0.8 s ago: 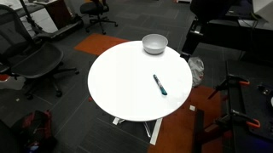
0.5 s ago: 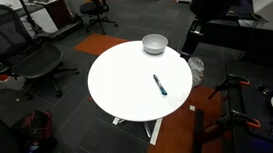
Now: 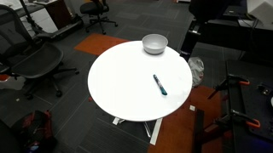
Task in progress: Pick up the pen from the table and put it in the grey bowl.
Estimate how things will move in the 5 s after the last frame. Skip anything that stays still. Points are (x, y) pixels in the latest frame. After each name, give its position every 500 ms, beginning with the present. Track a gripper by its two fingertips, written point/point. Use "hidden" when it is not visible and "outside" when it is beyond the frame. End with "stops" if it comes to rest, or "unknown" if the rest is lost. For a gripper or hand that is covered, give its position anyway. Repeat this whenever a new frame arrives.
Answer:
gripper: (191, 38)/(183, 55) (191, 43)/(180, 58) (186, 52)/(171, 63) (183, 61)/(165, 69) (180, 68)/(163, 74) (174, 73)/(158, 78) (169, 74)/(154, 79) (165, 75)/(151, 80) (165, 76)/(150, 81) (162, 78)/(152, 82) (157, 80)/(154, 81)

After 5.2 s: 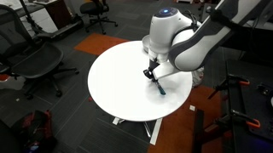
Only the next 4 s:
teal marker pen: (158, 85) (155, 71) (156, 53) (154, 38) (154, 34) (153, 40) (153, 45) stops
gripper: (156, 79)/(154, 80) (152, 66)/(149, 67) (153, 47)/(150, 48) (153, 30)/(150, 31) (151, 26)/(148, 27) (153, 28)/(150, 29) (155, 29)/(148, 32) (156, 21)/(144, 25) (162, 9)/(148, 14)

